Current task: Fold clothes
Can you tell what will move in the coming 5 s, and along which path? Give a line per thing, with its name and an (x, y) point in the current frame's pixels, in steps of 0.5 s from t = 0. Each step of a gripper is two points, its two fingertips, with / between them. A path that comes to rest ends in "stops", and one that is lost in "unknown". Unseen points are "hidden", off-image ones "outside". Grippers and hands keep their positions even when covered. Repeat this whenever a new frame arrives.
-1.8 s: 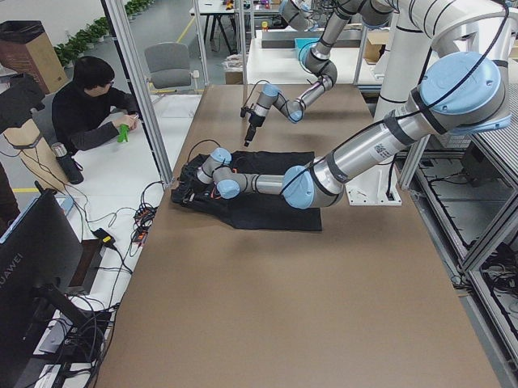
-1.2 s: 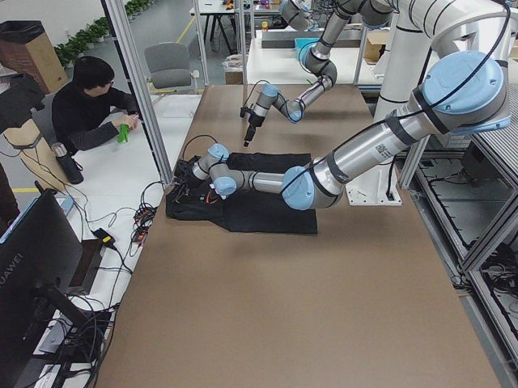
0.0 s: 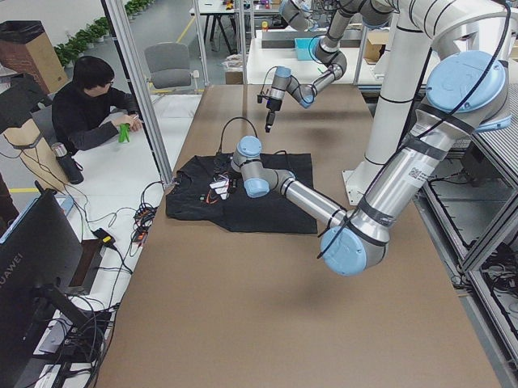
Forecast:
left gripper: (226, 192)/(231, 195) (247, 203)/(253, 206) (269, 215)/(275, 216) (288, 224)/(294, 226) (289, 227)/(296, 229) (290, 230)/(297, 232) (290, 232)/(296, 233) (289, 233)/(295, 234) (291, 234)/(298, 235) (300, 235)/(306, 236) (308, 236)/(314, 237)
right gripper: (265, 132)/(269, 133) (278, 135)/(281, 136) (290, 138)/(293, 139) (301, 142)/(303, 143) (300, 148)/(303, 149) (300, 153)/(303, 154) (303, 153)/(306, 155) (305, 153)/(308, 155) (307, 153)/(309, 154) stops

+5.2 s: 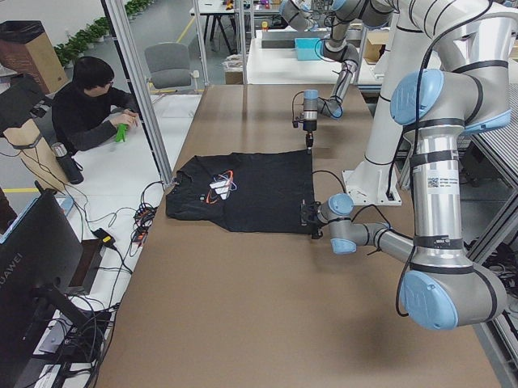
black T-shirt: (244, 192) (244, 192) (244, 192) (244, 192) (247, 190) (249, 187) (263, 181) (281, 173) (287, 174) (287, 178) (283, 178)
left gripper: (312, 236)/(317, 237) (313, 236)/(318, 236) (314, 235)/(318, 236) (315, 231)/(317, 232) (313, 221)/(315, 222) (310, 211)/(313, 212) (319, 196)/(321, 196) (330, 179)/(333, 180) (328, 177)/(331, 178) (319, 184)/(321, 185) (305, 190)/(307, 191)
right gripper: (308, 150)/(311, 150) (308, 150)/(311, 150) (308, 150)/(311, 150) (308, 150)/(311, 150) (310, 143)/(313, 143) (312, 136)/(314, 136) (320, 121)/(323, 121) (330, 103)/(332, 103) (330, 101)/(332, 101) (324, 106)/(326, 106) (311, 108)/(314, 108)

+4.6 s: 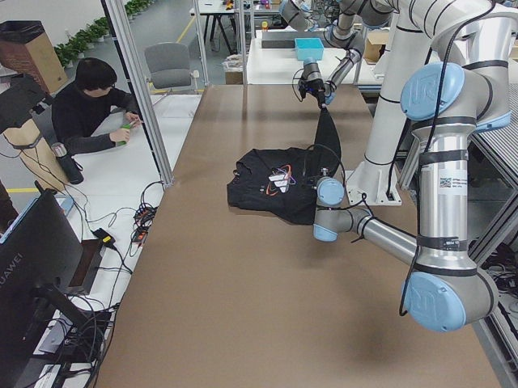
black T-shirt: (287, 179) (282, 178) (276, 177) (271, 176) (271, 177) (270, 177) (268, 177) (267, 178) (264, 178) (263, 180) (261, 183)
left gripper: (316, 186)/(319, 187) (301, 191)/(303, 192) (285, 196)/(287, 197) (269, 200)/(272, 201) (260, 194)/(263, 195) (255, 188)/(257, 188) (247, 192)/(250, 193) (240, 196)/(242, 197) (236, 201)/(239, 202) (233, 202)/(238, 203) (230, 202)/(237, 204)
right gripper: (322, 108)/(325, 108) (308, 109)/(310, 109) (293, 110)/(296, 110) (279, 112)/(281, 112) (272, 117)/(275, 117) (269, 120)/(272, 120) (262, 123)/(265, 123) (255, 126)/(257, 126) (251, 127)/(254, 128) (249, 128)/(252, 130) (247, 130)/(251, 133)

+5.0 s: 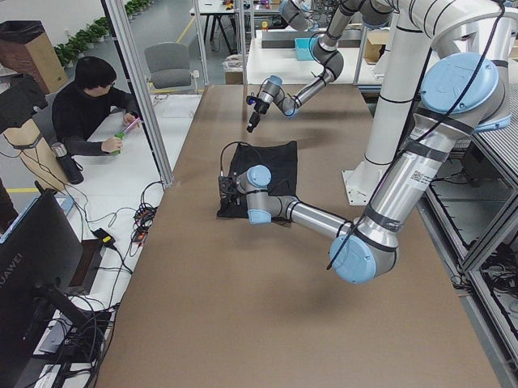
black T-shirt: (261, 183) (261, 183) (261, 183) (261, 183) (261, 183) (261, 183) (267, 183) (274, 182) (284, 183) stops
left gripper: (230, 202)/(237, 204) (226, 202)/(234, 204) (223, 203)/(230, 205) (220, 203)/(227, 205) (219, 203)/(227, 205) (219, 203)/(227, 205) (219, 203)/(226, 205) (218, 203)/(224, 205) (216, 204)/(223, 209) (224, 214)/(230, 218) (231, 223)/(237, 228)
right gripper: (247, 130)/(251, 133) (257, 132)/(261, 135) (270, 138)/(274, 140) (283, 143)/(287, 145) (286, 145)/(290, 145) (288, 145)/(291, 145) (298, 146)/(300, 146) (310, 146)/(312, 146) (320, 147)/(322, 147) (305, 144)/(307, 144) (290, 140)/(292, 141)

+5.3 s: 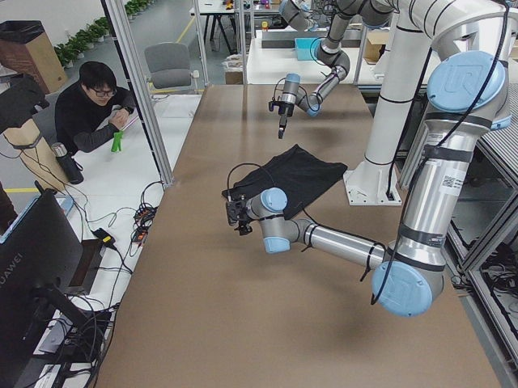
left gripper: (236, 230)/(242, 234) (255, 231)/(261, 237) (267, 234)/(273, 240) (272, 236)/(278, 241) (275, 235)/(280, 241) (276, 234)/(281, 240) (272, 231)/(277, 234) (270, 230)/(274, 233) (269, 230)/(272, 232) (263, 224)/(266, 226) (245, 214)/(247, 215)

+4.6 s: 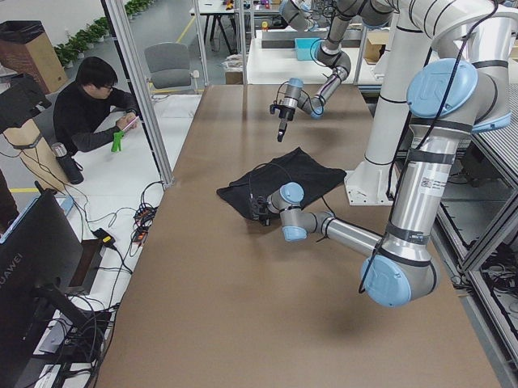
black T-shirt: (280, 185) (274, 184) (269, 184) (260, 186) (256, 187) stops
left gripper: (261, 222)/(264, 224) (239, 211)/(242, 212) (218, 200)/(220, 202) (204, 197)/(207, 198) (194, 195)/(199, 197) (188, 197)/(195, 200) (186, 204)/(194, 206) (192, 214)/(199, 216) (194, 219)/(201, 221) stops
right gripper: (278, 141)/(280, 142) (279, 139)/(281, 141) (280, 138)/(282, 140) (279, 137)/(281, 139) (277, 138)/(280, 140) (274, 139)/(276, 141) (267, 142)/(270, 143) (249, 147)/(252, 149) (234, 153)/(238, 155) (224, 160)/(227, 162) (216, 164)/(219, 167)

